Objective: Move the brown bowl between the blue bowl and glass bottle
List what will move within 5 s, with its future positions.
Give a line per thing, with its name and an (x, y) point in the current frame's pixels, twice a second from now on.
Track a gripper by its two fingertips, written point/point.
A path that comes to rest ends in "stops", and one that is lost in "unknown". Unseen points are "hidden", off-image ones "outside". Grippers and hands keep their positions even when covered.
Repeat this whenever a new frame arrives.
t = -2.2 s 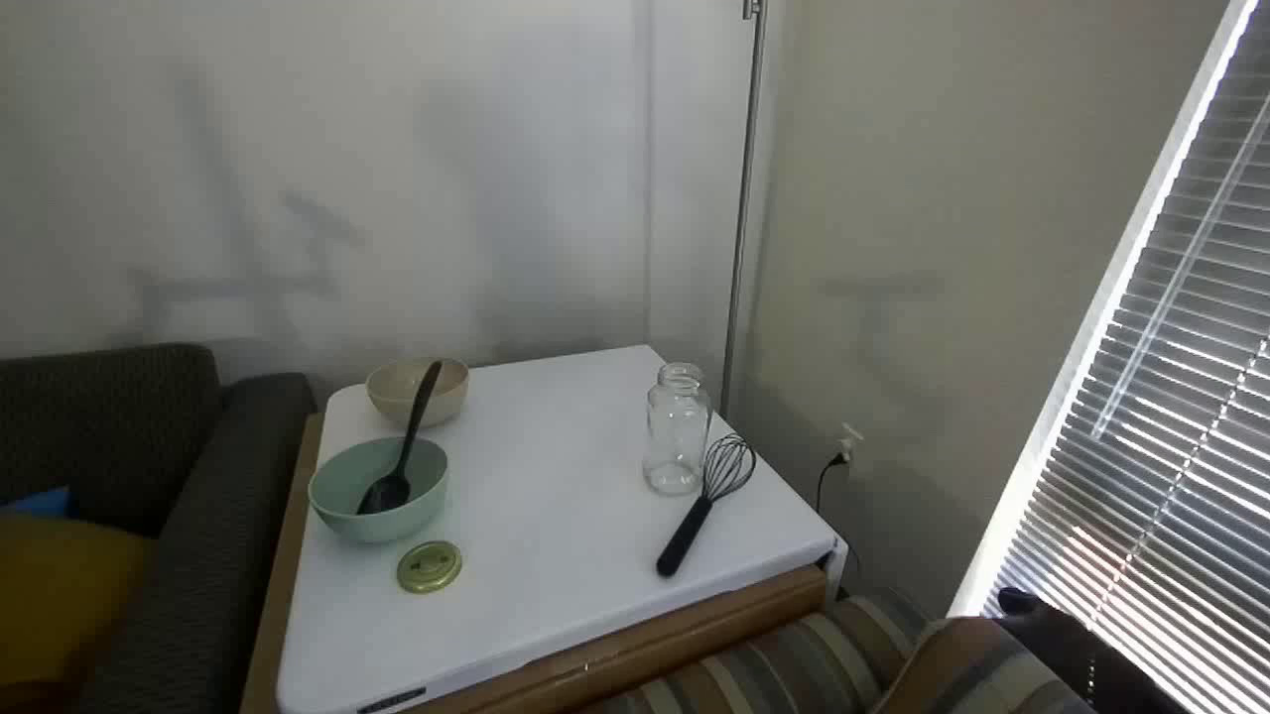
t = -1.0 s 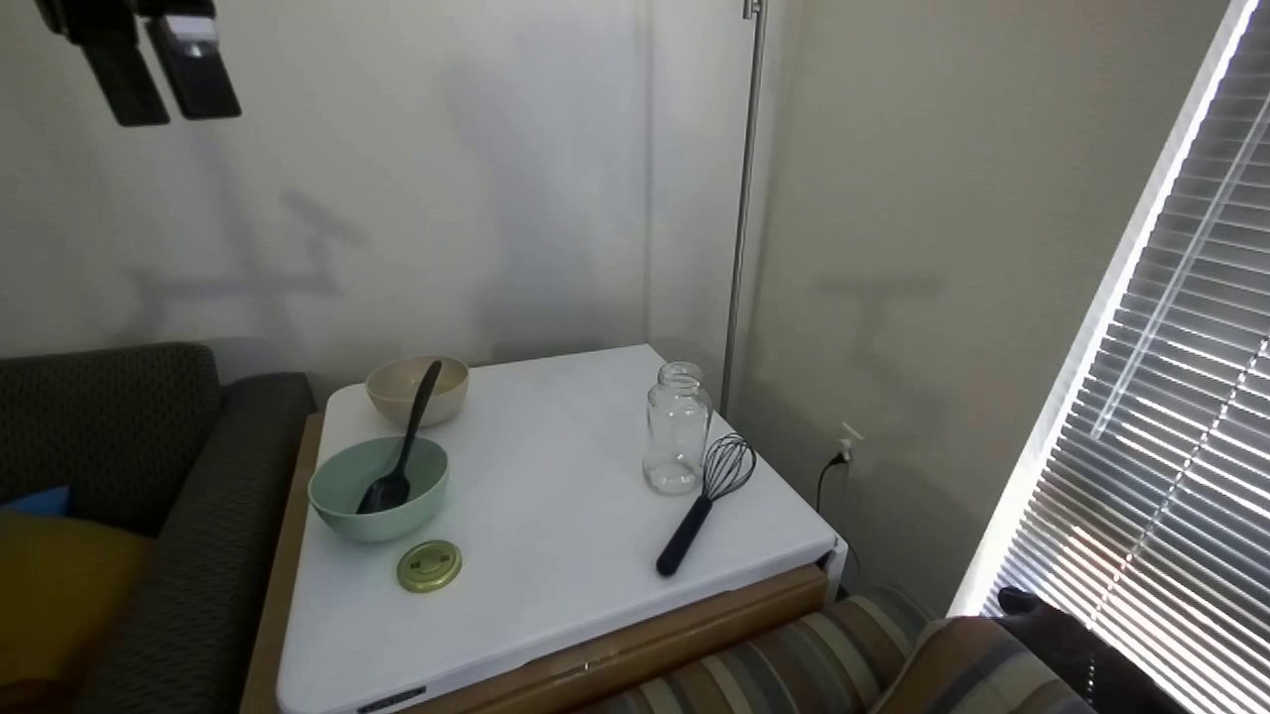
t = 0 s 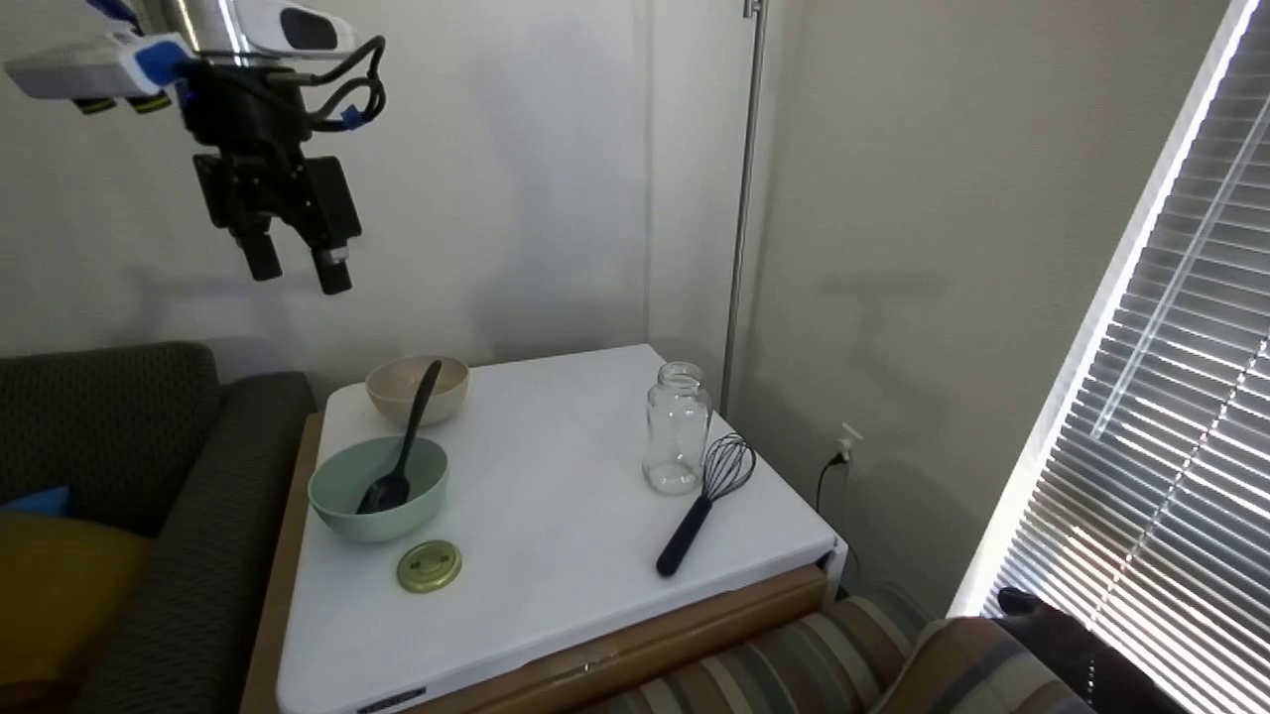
gripper: (342, 286)/(276, 276) (344, 319)/(281, 308) (351, 320)/(289, 309) (376, 328)/(306, 320) (387, 357)/(318, 360) (417, 360)/(356, 365) (427, 371)/(369, 374) (392, 373)/(332, 372) (402, 393)/(350, 394) (387, 391)/(366, 391) (371, 354)/(369, 354)

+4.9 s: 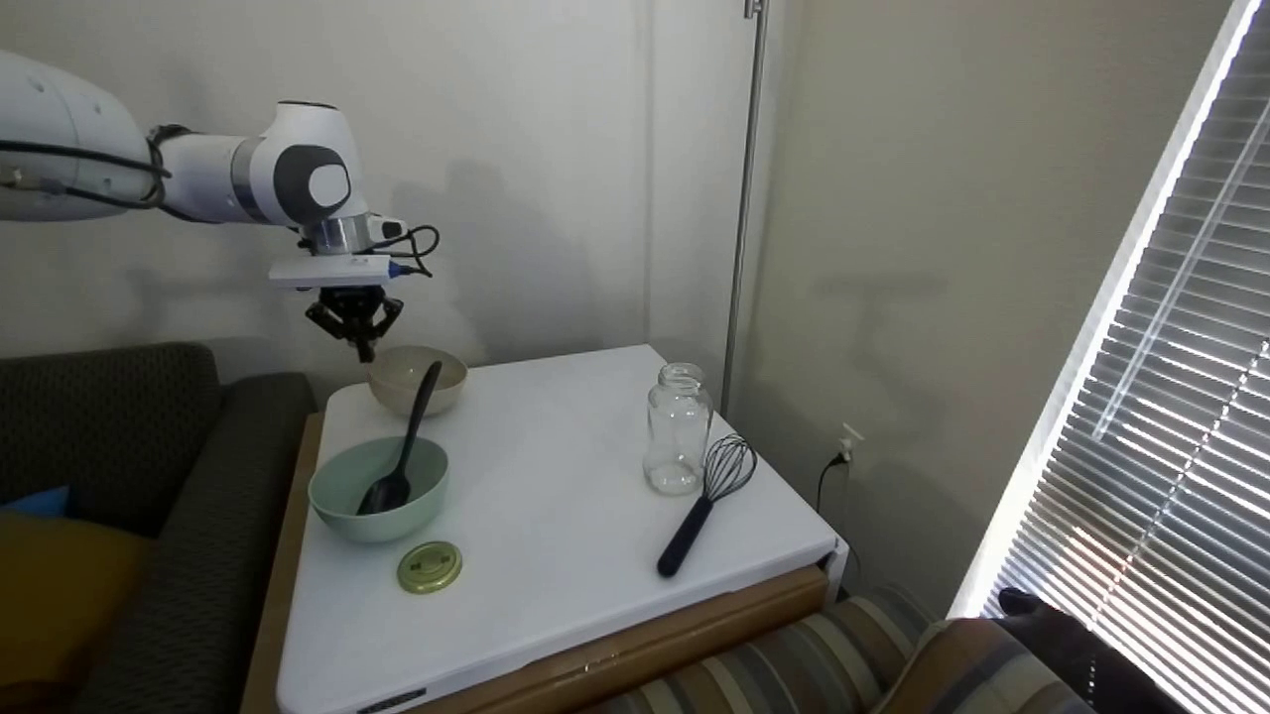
brown bowl: (417, 381) (423, 384) (429, 387) (433, 389) (436, 390) (441, 393) (455, 386) (480, 364) (512, 345) (547, 351) (556, 377)
gripper: (372, 359)/(370, 359) (373, 348)/(371, 348) (381, 369)/(379, 369) (395, 379)/(374, 381) (395, 380)/(382, 382) (395, 382)/(392, 382) (406, 375)/(404, 376) (434, 351)/(431, 351) (467, 331)/(464, 331) (504, 337)/(501, 337) (513, 357)/(510, 357)

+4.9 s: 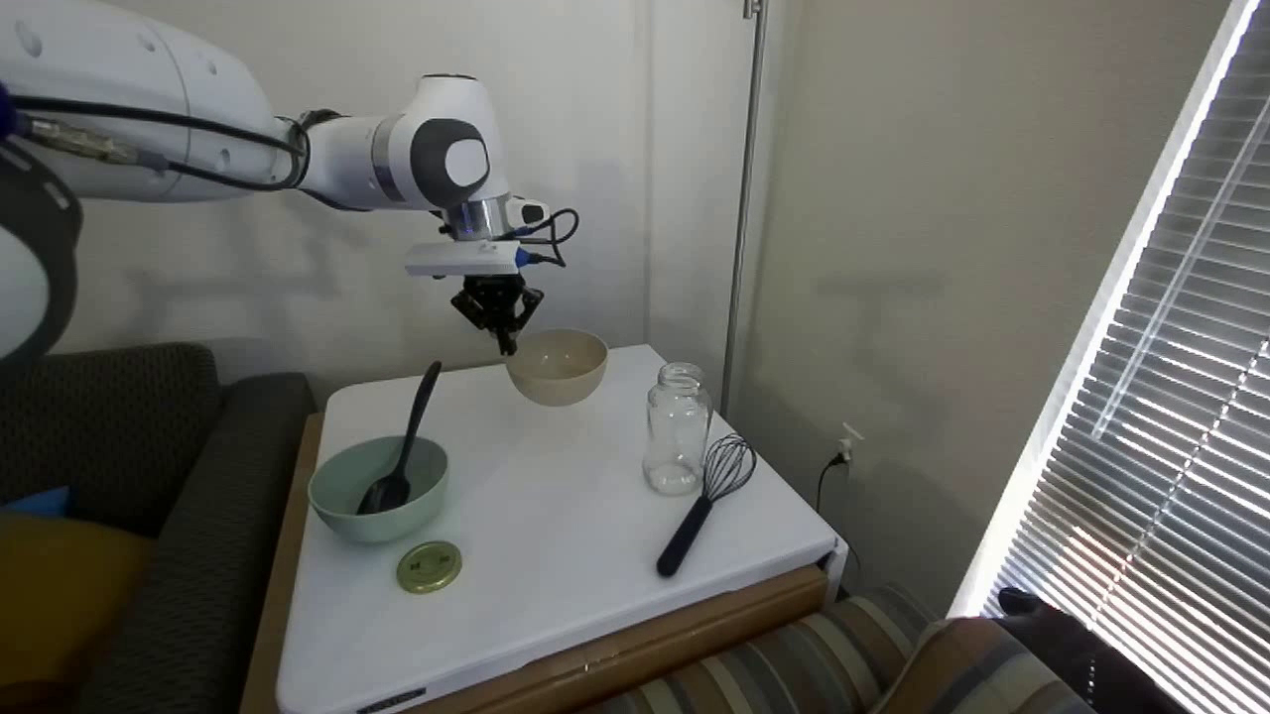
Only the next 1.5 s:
brown bowl: (556, 367) (555, 402) (554, 424) (554, 424)
gripper: (511, 351)/(509, 351) (512, 384)/(509, 384) (515, 402)/(506, 400) (529, 370)/(493, 366)

